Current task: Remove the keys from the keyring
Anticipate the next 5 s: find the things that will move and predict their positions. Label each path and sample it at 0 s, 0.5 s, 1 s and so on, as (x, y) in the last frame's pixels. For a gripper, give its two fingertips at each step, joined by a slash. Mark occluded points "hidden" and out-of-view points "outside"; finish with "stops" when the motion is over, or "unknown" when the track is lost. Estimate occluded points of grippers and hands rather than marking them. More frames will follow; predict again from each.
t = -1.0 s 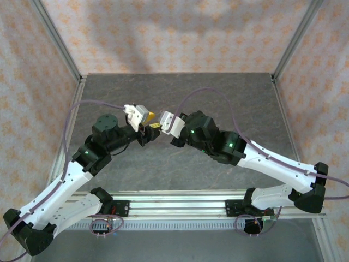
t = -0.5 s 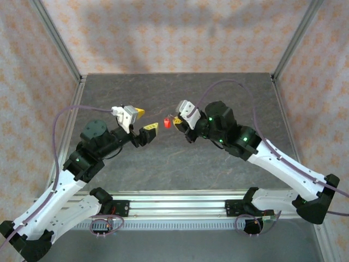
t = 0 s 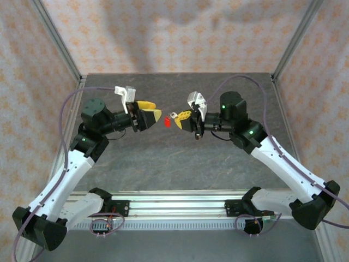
keyring with red tag: (167, 121) (164, 123) (163, 123) (161, 124) (164, 124) (165, 117) (168, 121) (168, 124) (169, 125) (166, 121) (160, 123)
robot's left gripper: (155, 105)/(160, 111) (165, 107)/(165, 111) (167, 112)/(165, 116) (167, 115)/(166, 116) (166, 114)/(166, 114) (163, 112)/(163, 112) (162, 110)/(162, 113) (168, 119)/(168, 122) (168, 121)/(168, 121) (164, 117)/(164, 117) (157, 115)/(158, 115)

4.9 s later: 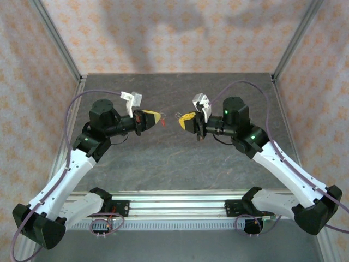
keyring with red tag: (162, 120) (151, 135) (151, 137) stops
silver key: (179, 117) hidden hidden hidden hidden hidden (202, 135) stops
robot's left gripper: (160, 115)/(160, 115) (150, 131)/(150, 131) (144, 134)/(147, 134) (134, 127)/(140, 126) (130, 130)/(136, 129) (130, 131)/(137, 130) (116, 131)/(135, 127) (96, 133)/(116, 130) (101, 126)/(121, 124) (103, 126)/(123, 123) (100, 122)/(119, 119)
robot's right gripper: (180, 120)/(180, 120) (190, 133)/(190, 133) (192, 138)/(192, 138) (201, 135)/(202, 135) (202, 135)/(202, 135) (202, 134)/(205, 135) (216, 123)/(233, 129) (240, 124)/(259, 129) (237, 119)/(256, 124) stops

